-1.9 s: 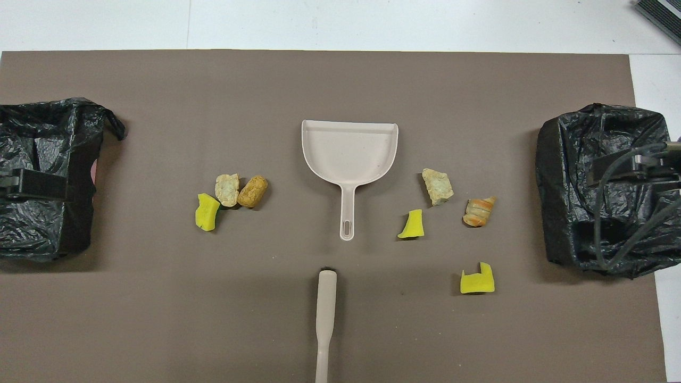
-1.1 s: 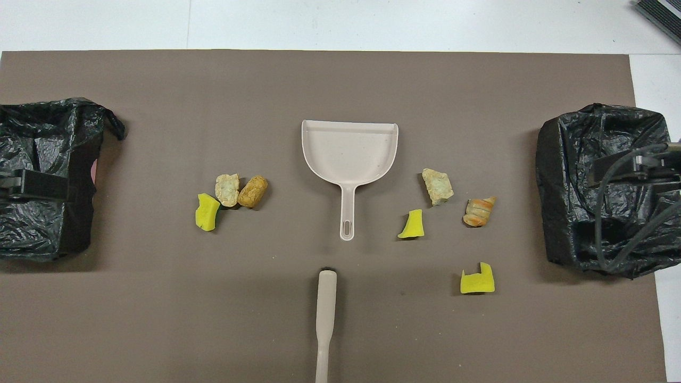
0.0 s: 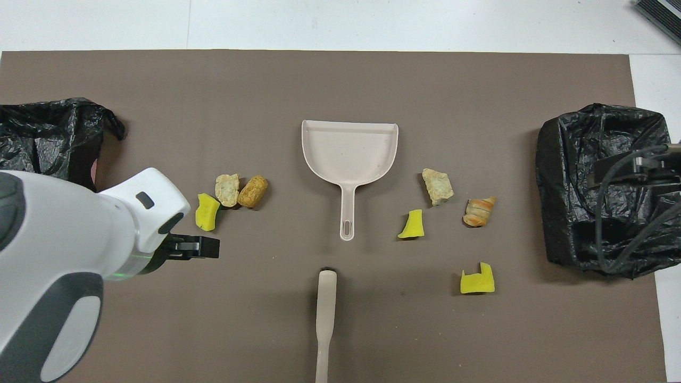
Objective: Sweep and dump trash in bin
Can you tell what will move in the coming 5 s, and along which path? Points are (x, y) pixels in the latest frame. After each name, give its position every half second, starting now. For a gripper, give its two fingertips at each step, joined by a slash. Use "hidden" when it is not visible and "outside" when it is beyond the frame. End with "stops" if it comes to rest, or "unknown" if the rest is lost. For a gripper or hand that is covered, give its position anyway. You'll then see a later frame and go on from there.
robot's left gripper: (204, 248)/(149, 247) (212, 250)/(158, 250) (181, 229)/(124, 231) (163, 227)/(105, 228) (232, 273)/(179, 270) (287, 324)/(237, 320) (326, 357)/(281, 351) (337, 362)/(295, 360) (337, 364)/(297, 363) (331, 363)/(310, 362) (322, 357)/(310, 358)
robot's right gripper: (656, 188)/(594, 182) (656, 189)/(594, 184) (641, 190)/(578, 187) (559, 178)/(500, 175) (457, 178)/(407, 172) (398, 179)/(353, 175) (378, 189)/(337, 185) (371, 201)/(333, 199) (360, 202)/(340, 201) (358, 198)/(345, 197) (382, 183)/(369, 188)

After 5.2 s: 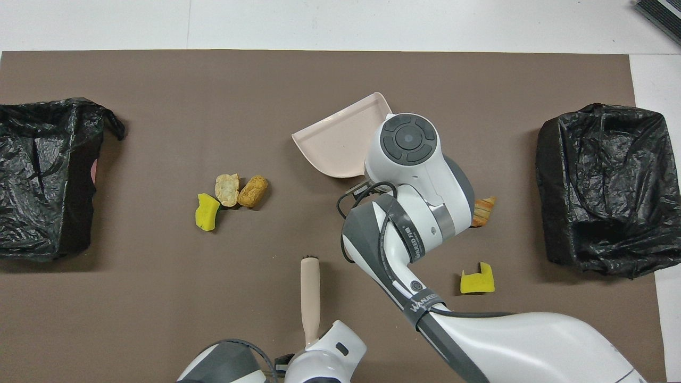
beige dustpan: (349, 143) (350, 147) (354, 156) (359, 169) stops
beige hand brush: (311, 316) (219, 273) (194, 249) (166, 221) (184, 221) (250, 218) (296, 217) (303, 209) (298, 200) (289, 205) (287, 192)
yellow sponge scrap: (206, 212) (206, 212) (206, 212) (206, 212) (216, 211) (264, 207) (313, 203) (327, 199) (340, 197) (343, 196) (349, 197)
pale bread chunk: (227, 189) (227, 189) (227, 189) (227, 189) (233, 188) (272, 182) (319, 176) (319, 174) (317, 173) (320, 174) (334, 176)
brown oval nugget: (252, 191) (252, 191) (252, 191) (252, 191) (260, 189) (296, 172) (327, 145) (315, 133) (300, 126) stops
robot's left gripper: (299, 345)/(287, 346) (212, 296)/(199, 299) (150, 262)/(137, 264) (174, 252)/(162, 254) (225, 248)/(214, 250) (266, 241)/(256, 243) (314, 245)/(304, 247) (325, 226)/(314, 229) (278, 222)/(267, 223) (296, 241)/(286, 240) (309, 241)/(298, 238)
robot's right gripper: (389, 178)/(378, 186) (400, 167)/(392, 178) (409, 160)/(406, 173) stops

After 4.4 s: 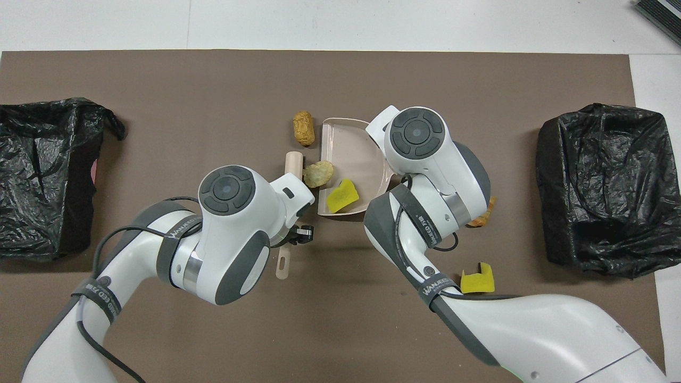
beige dustpan: (360, 167) (360, 167) (361, 167) (363, 166) (364, 167) (364, 167) (364, 167) (370, 163) (389, 149) (461, 135) (593, 160)
beige hand brush: (289, 207) (287, 194) (270, 167) (259, 146) (281, 163) (293, 182) (300, 196) (278, 214) (264, 263) (282, 293) (297, 305)
yellow sponge scrap: (342, 196) (348, 197) (353, 198) (355, 198) (355, 198) (356, 198) (358, 197) (365, 193) (386, 180) (454, 172) (594, 199)
pale bread chunk: (318, 173) (332, 175) (342, 177) (344, 177) (344, 177) (345, 177) (346, 175) (354, 175) (374, 161) (441, 150) (576, 176)
brown oval nugget: (303, 128) (305, 128) (306, 128) (310, 130) (320, 142) (332, 154) (338, 151) (342, 146) (362, 132) (429, 117) (563, 141)
robot's left gripper: (292, 238)/(281, 237) (313, 245)/(302, 243) (250, 184)/(239, 180) (243, 165)/(234, 160) (270, 192)/(260, 186) (303, 225)/(293, 220) (289, 229)/(277, 227) (261, 279)/(247, 279) (286, 333)/(273, 333) (299, 344)/(287, 346) (306, 340)/(295, 341)
robot's right gripper: (409, 159)/(409, 172) (410, 160)/(409, 173) (412, 159)/(411, 172) (415, 160)/(414, 172) (414, 162)/(413, 174) (414, 162)/(413, 175) (415, 162)/(414, 174) (430, 152)/(429, 164) (495, 126)/(493, 140) (591, 135)/(589, 150) outside

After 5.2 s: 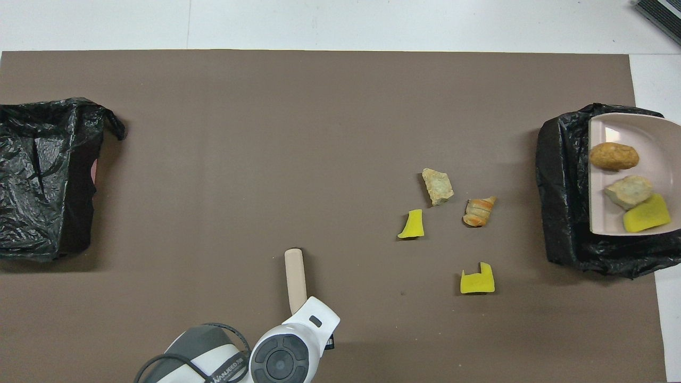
beige dustpan: (642, 174) (645, 178) (647, 180) (646, 178) (653, 170) (648, 169) (633, 179) (636, 171) (635, 170) (652, 152) (646, 161)
yellow sponge scrap: (647, 215) (648, 215) (648, 216) (646, 213) (656, 208) (653, 211) (636, 217) (629, 213) (628, 213) hidden hidden
pale bread chunk: (628, 191) (629, 194) (629, 196) (622, 199) (606, 225) (597, 243) stops
brown oval nugget: (614, 156) (603, 166) (593, 174) (587, 180) (584, 186) stops
robot's left gripper: (306, 339)/(295, 341) (316, 324)/(276, 331) (254, 259)/(210, 265) (175, 230)/(128, 229) (130, 203)/(75, 199) (96, 186)/(34, 183) (84, 177)/(22, 176) stops

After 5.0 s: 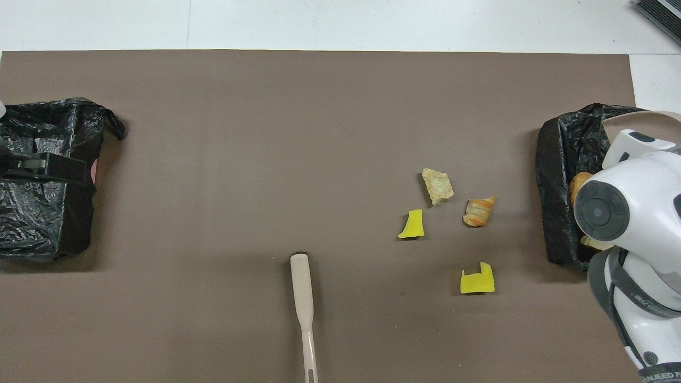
beige dustpan: (646, 162) (645, 164) (645, 167) (660, 169) (667, 164) (657, 158) (636, 143) (570, 119) (475, 84) (390, 93) (349, 112)
yellow sponge scrap: hidden hidden hidden (609, 194) (619, 201) (621, 203) (621, 203) hidden (621, 203) stops
robot's right gripper: outside outside outside outside outside outside outside (586, 164)/(569, 170) (481, 134)/(465, 137) (399, 137)/(384, 137) (319, 177)/(305, 177)

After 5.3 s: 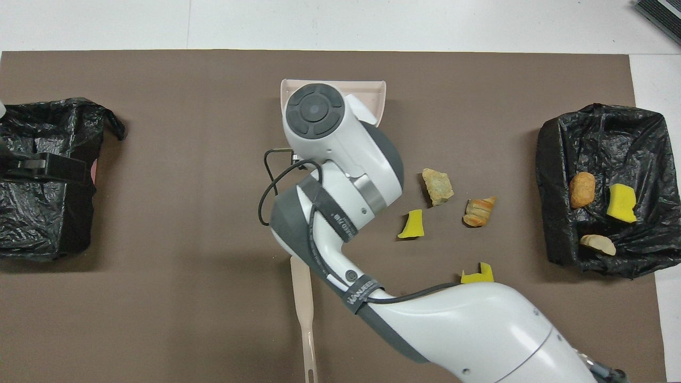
beige dustpan: (333, 121) (301, 148) stops
robot's left gripper: (81, 181)/(18, 180) (83, 181)/(20, 180) (91, 173)/(30, 171) (94, 175)/(33, 173) (94, 175)/(33, 173) (95, 171)/(35, 169) (171, 147)/(118, 146) (258, 137)/(213, 140) (312, 163)/(272, 161) (313, 192)/(274, 188) (310, 196)/(278, 193)
robot's right gripper: (310, 183)/(296, 182) (307, 188)/(294, 188) (309, 185)/(295, 184) (314, 181)/(290, 180) (339, 158)/(304, 153) (360, 141)/(316, 133) (338, 214)/(290, 211) (331, 300)/(283, 302) (328, 346)/(285, 351) (330, 360)/(290, 365) (321, 359)/(302, 362)

